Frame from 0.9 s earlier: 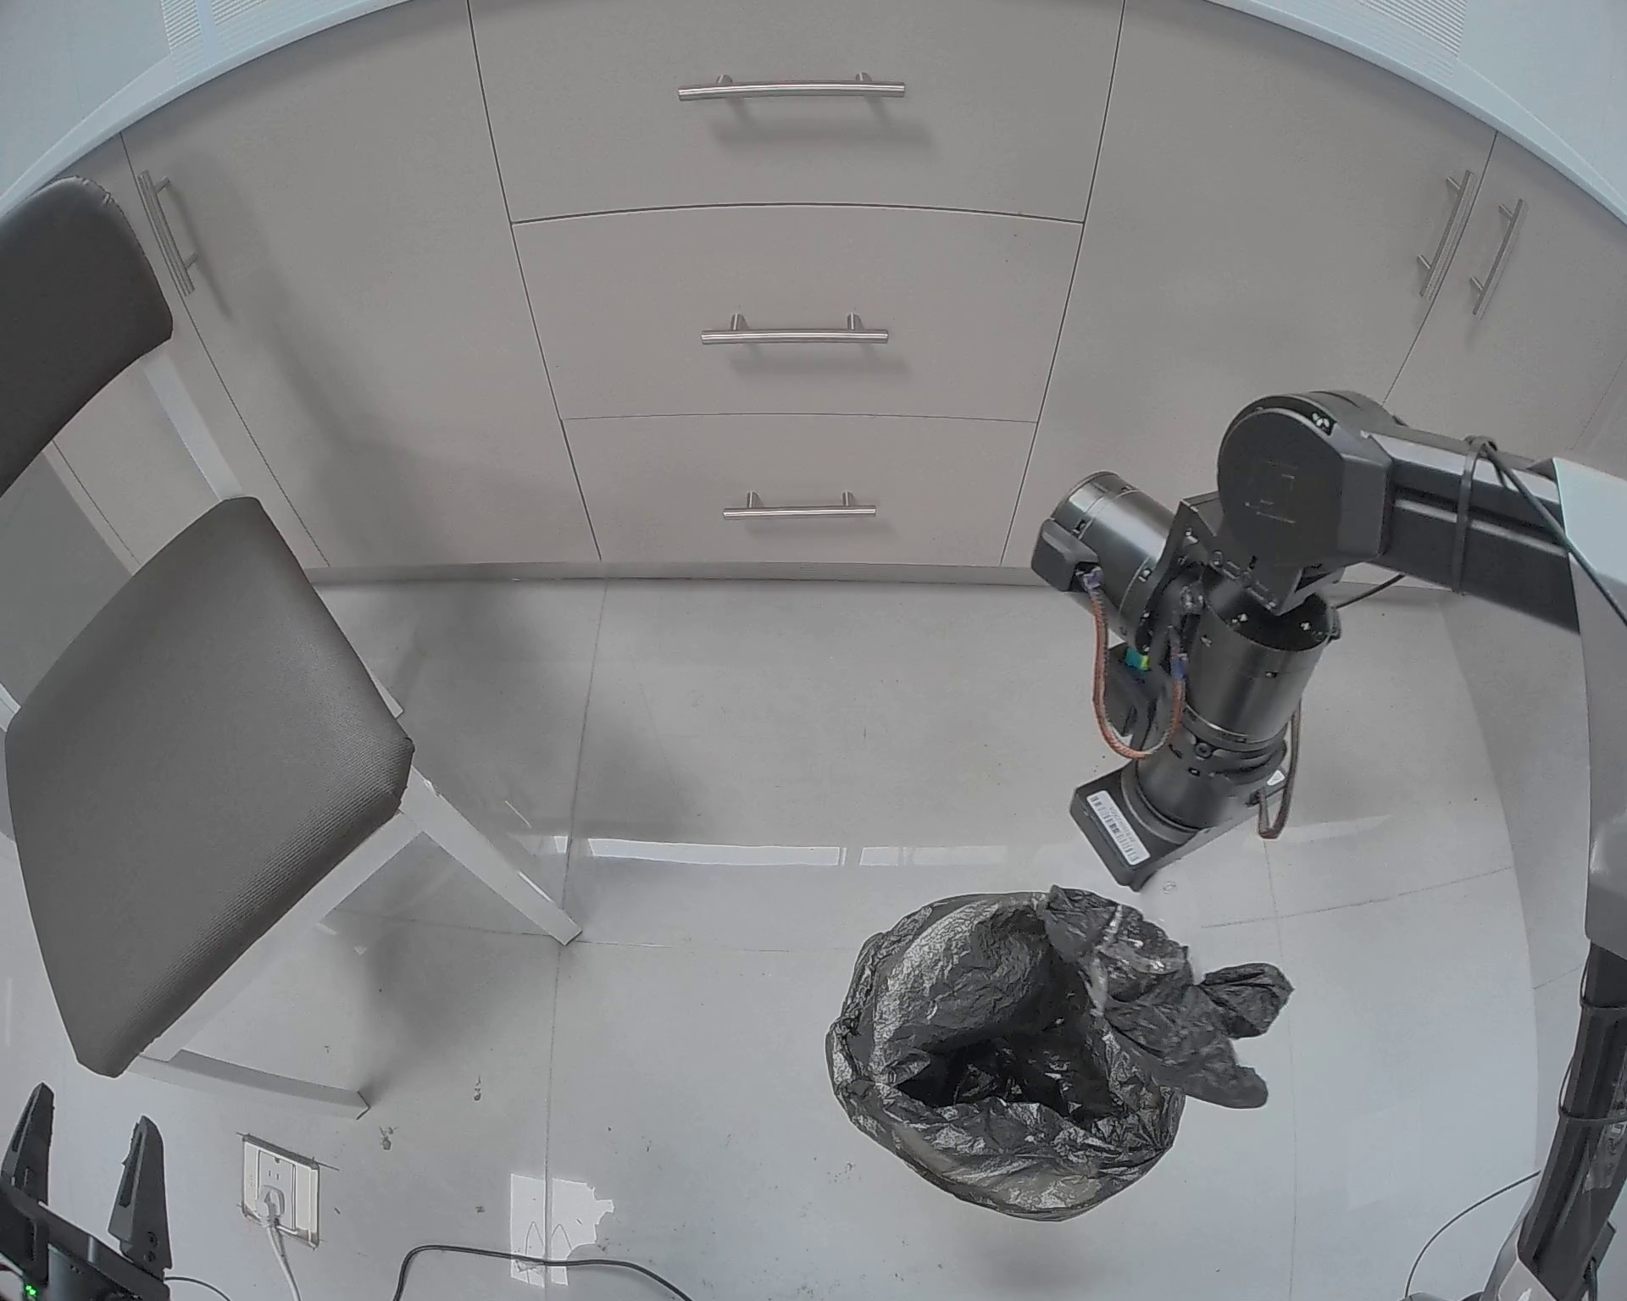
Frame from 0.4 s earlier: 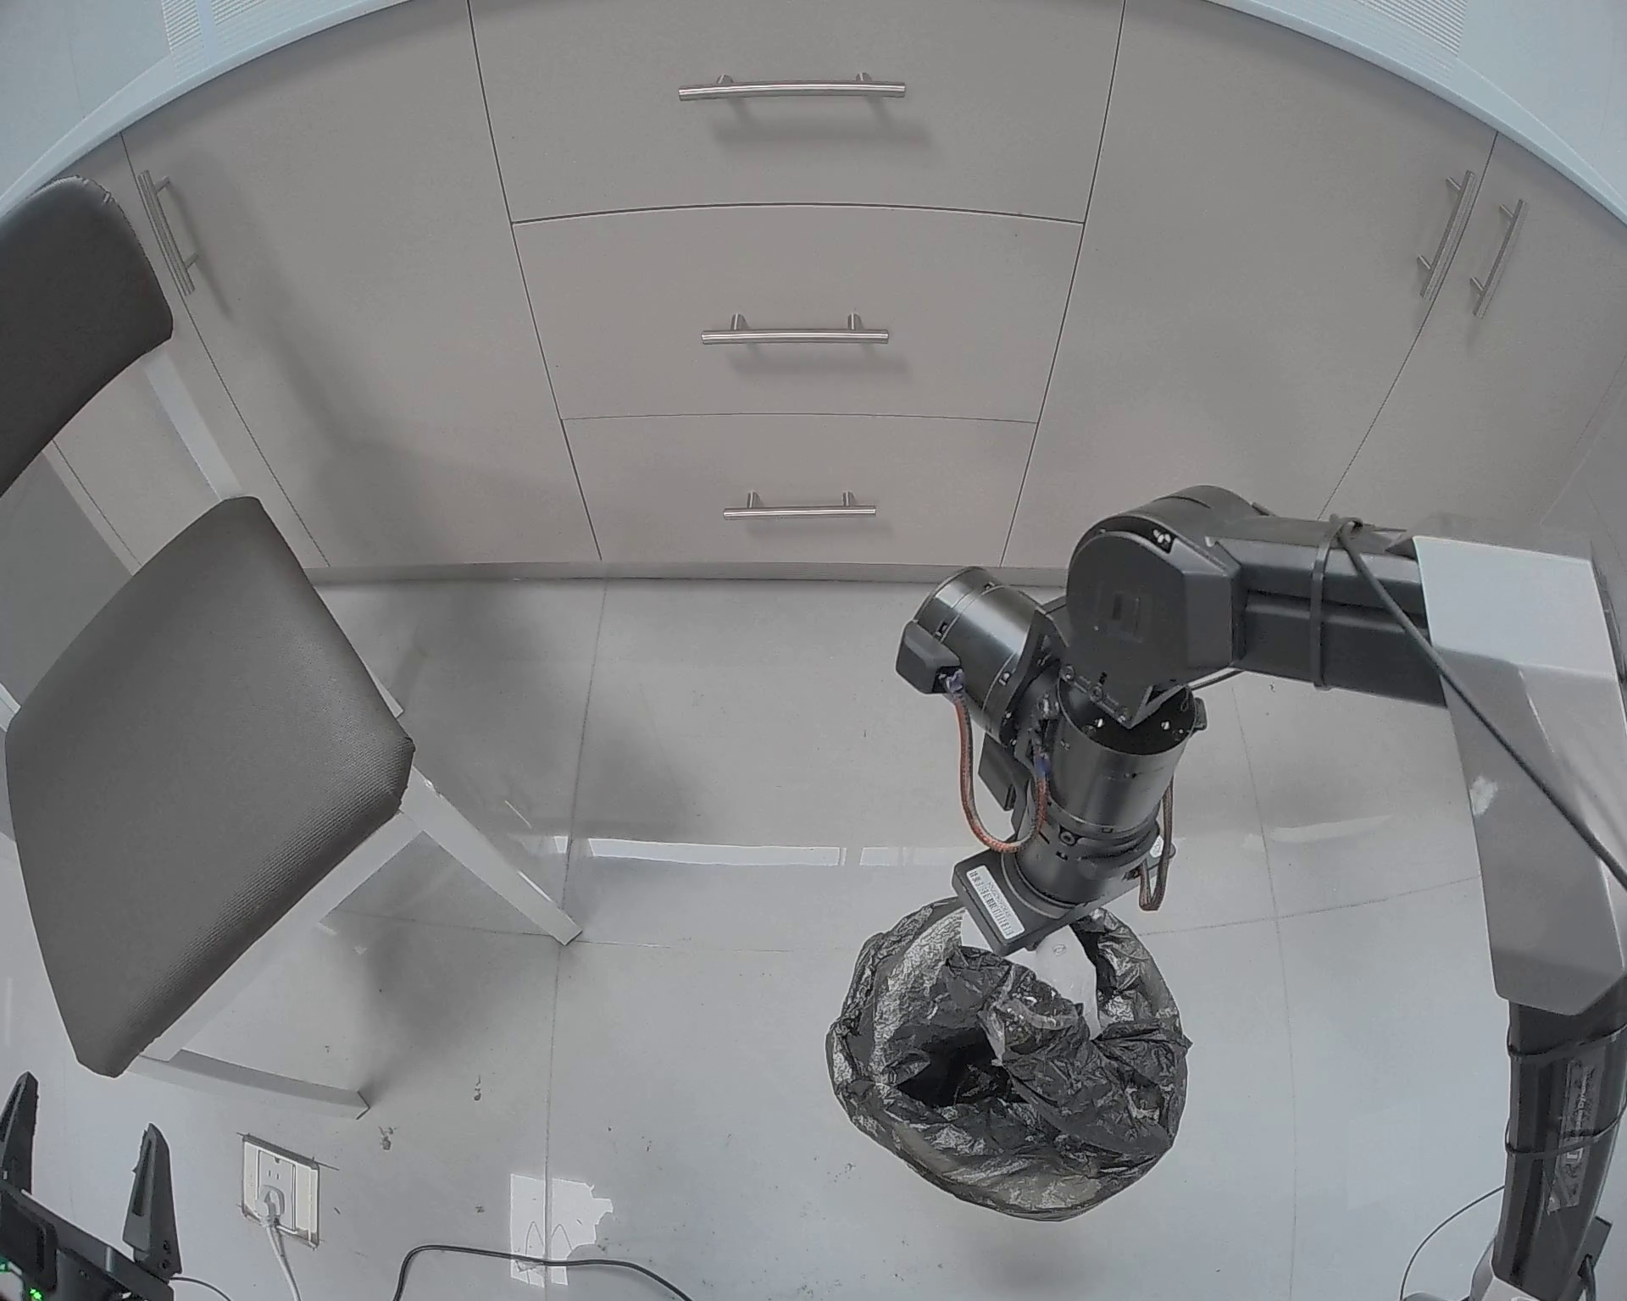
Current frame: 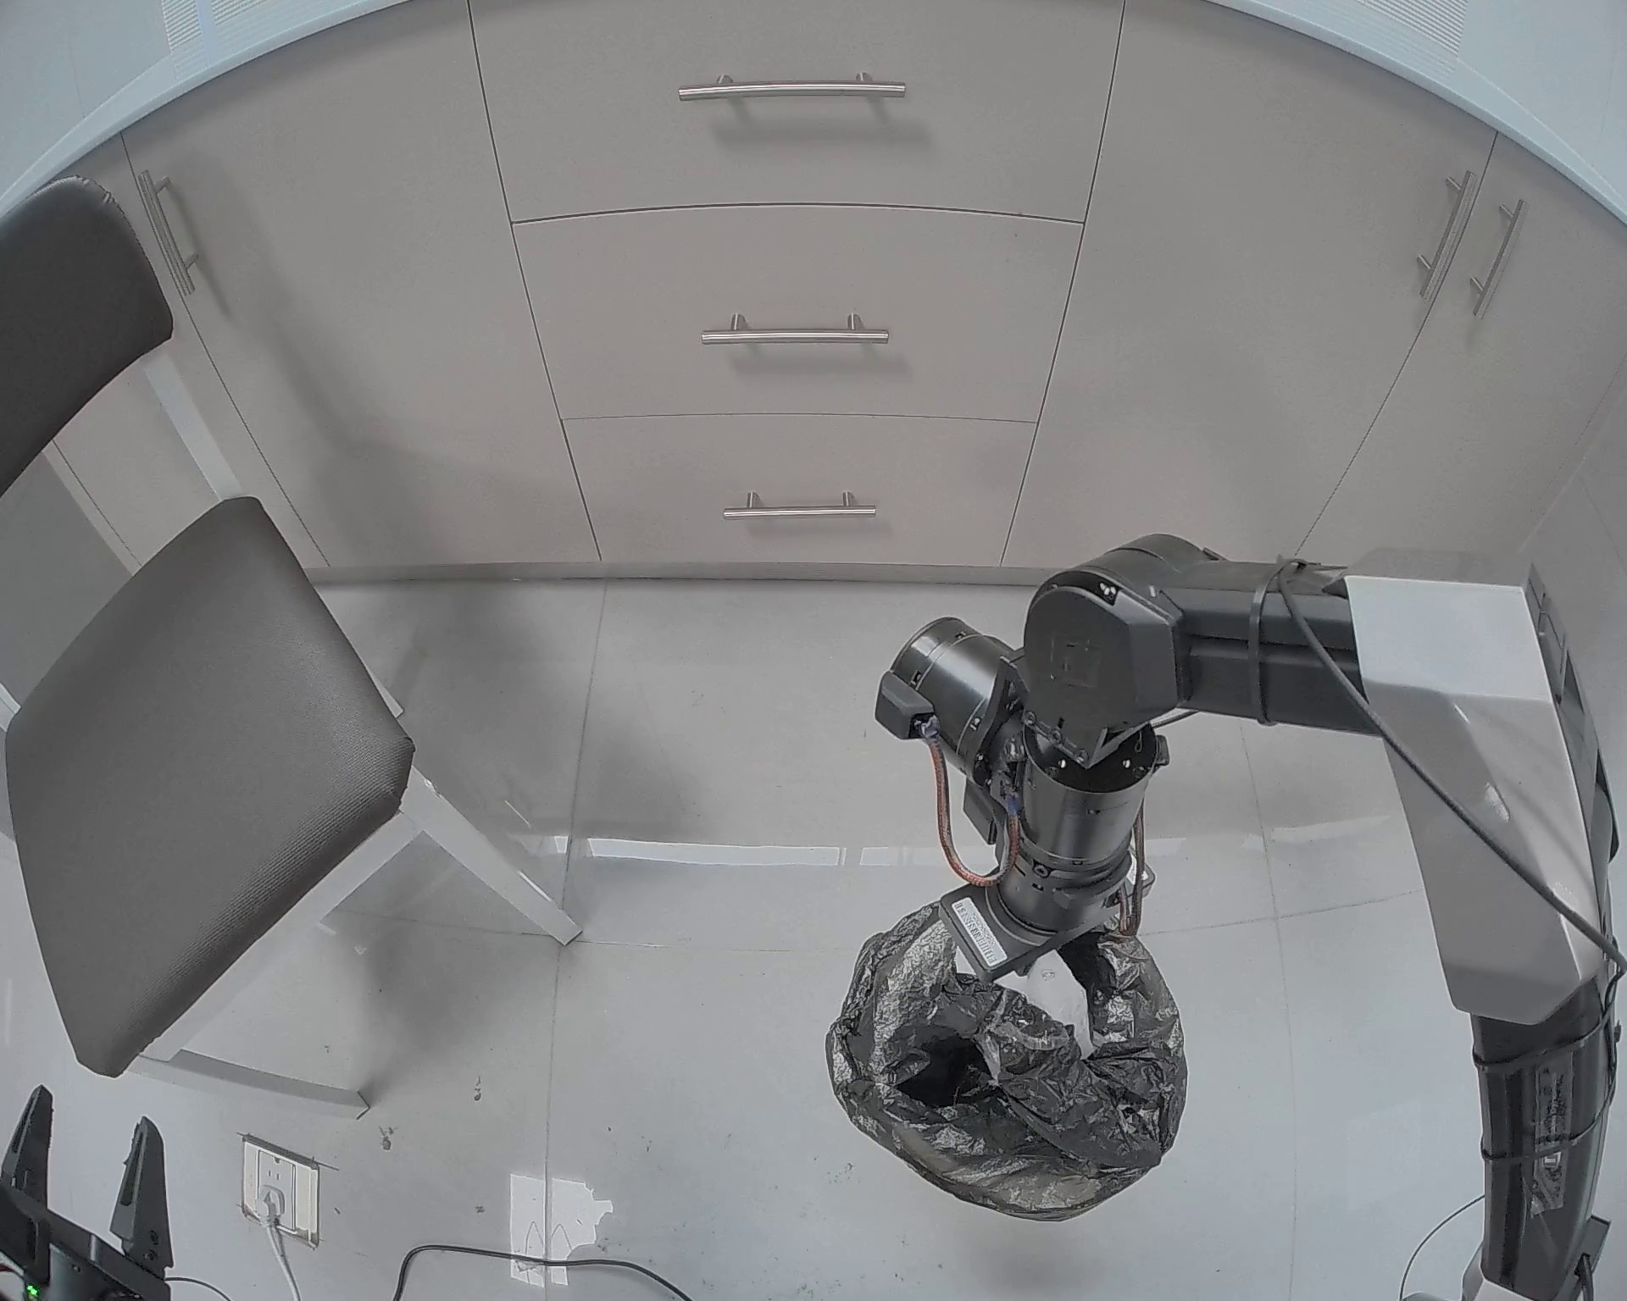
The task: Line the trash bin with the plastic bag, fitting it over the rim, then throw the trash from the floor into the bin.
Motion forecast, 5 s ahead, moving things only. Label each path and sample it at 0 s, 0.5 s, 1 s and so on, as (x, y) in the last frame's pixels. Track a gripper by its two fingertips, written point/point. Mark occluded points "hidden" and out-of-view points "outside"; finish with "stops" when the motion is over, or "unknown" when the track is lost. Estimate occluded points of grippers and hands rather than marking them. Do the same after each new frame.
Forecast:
crumpled white paper: (1040, 988) (1001, 988) (998, 1003) (991, 1013) (989, 1008) (986, 1006) (982, 1022) (973, 1041) (969, 1049) stops
robot's right gripper: (1022, 961)/(1030, 956) (982, 952)/(990, 948) (958, 985)/(1030, 943) (935, 1000)/(1052, 932) (984, 966)/(990, 963) (989, 959)/(994, 956) (984, 987)/(990, 984) (974, 1013)/(978, 1010) (979, 1025)/(983, 1023) (983, 1030)/(988, 1028) (994, 1032)/(998, 1030)

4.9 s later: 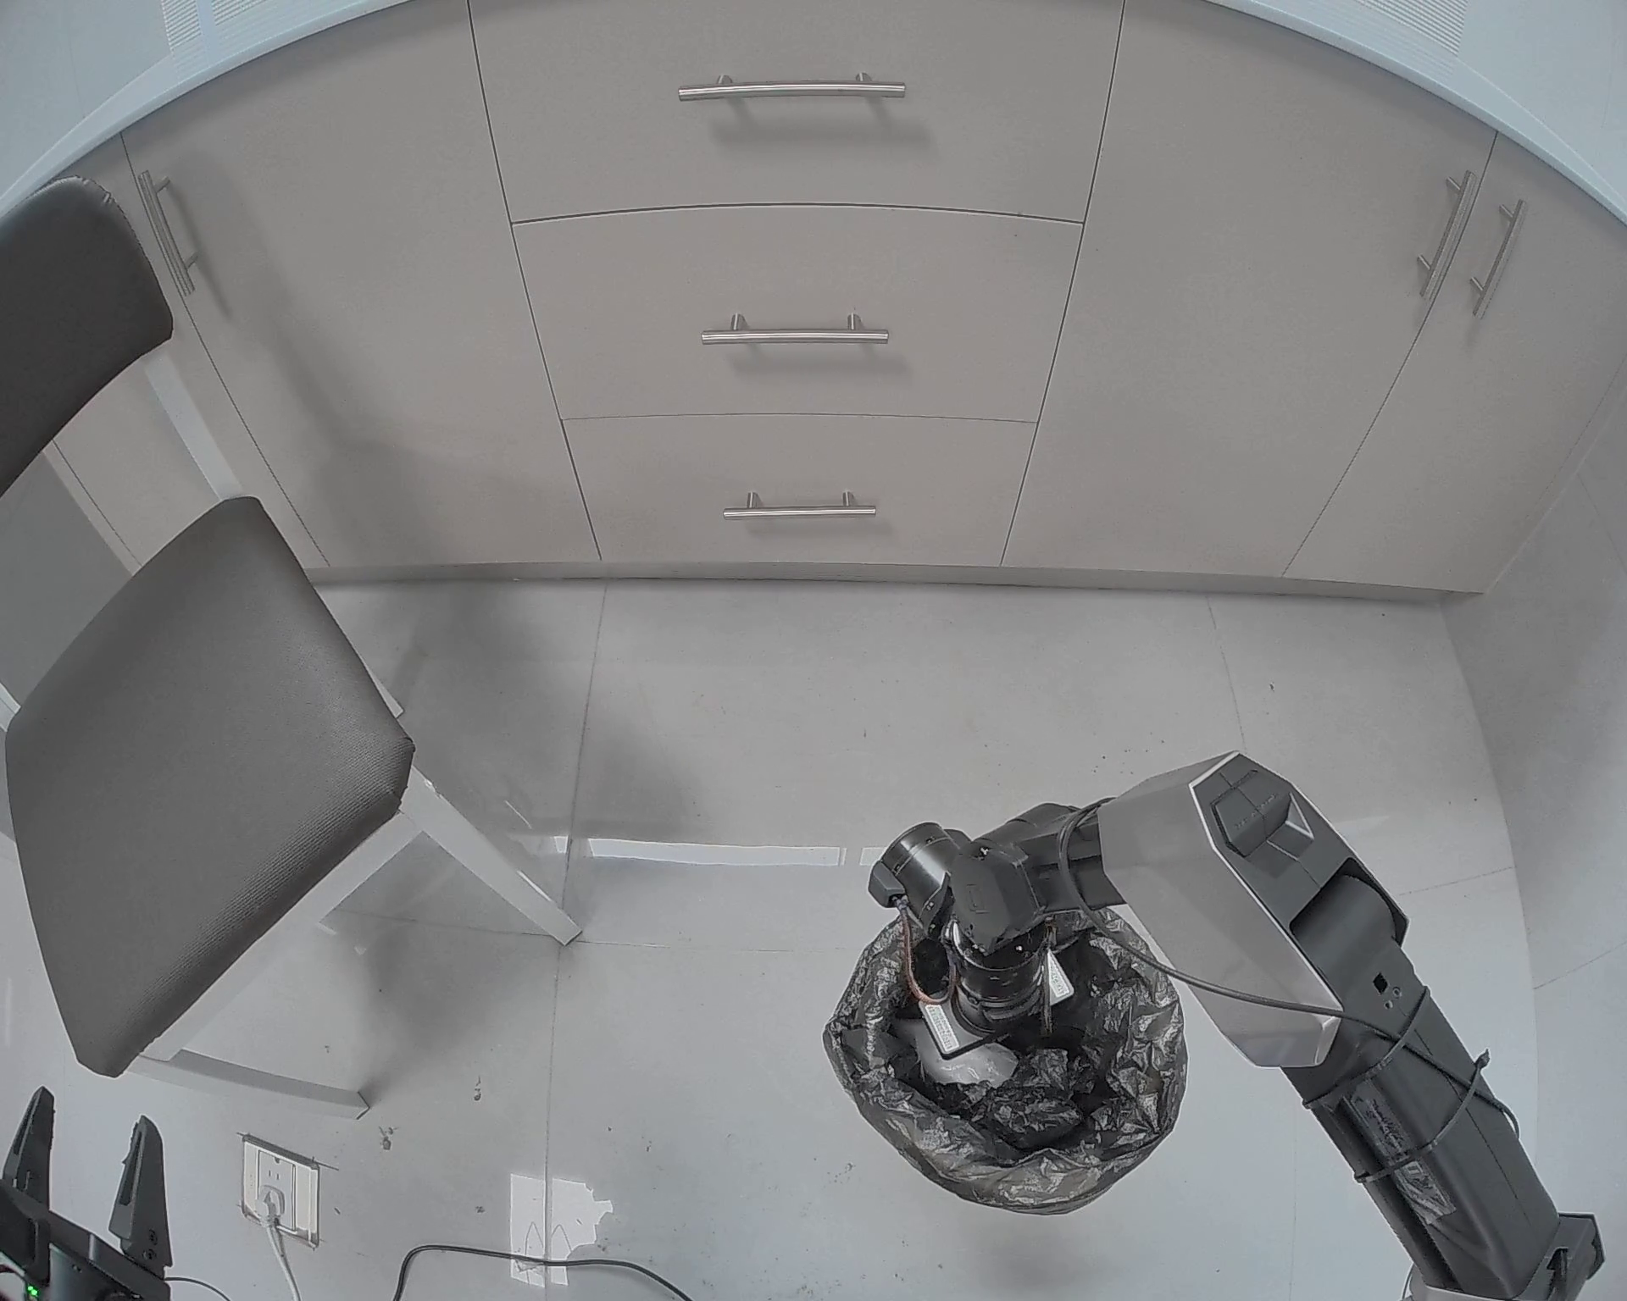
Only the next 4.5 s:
robot's right gripper: (991, 1032)/(996, 1030) (1050, 1021)/(1055, 1019) (1093, 978)/(1098, 975) (1304, 831)/(1309, 827) outside outside outside outside outside (1566, 1074)/(1570, 1071)

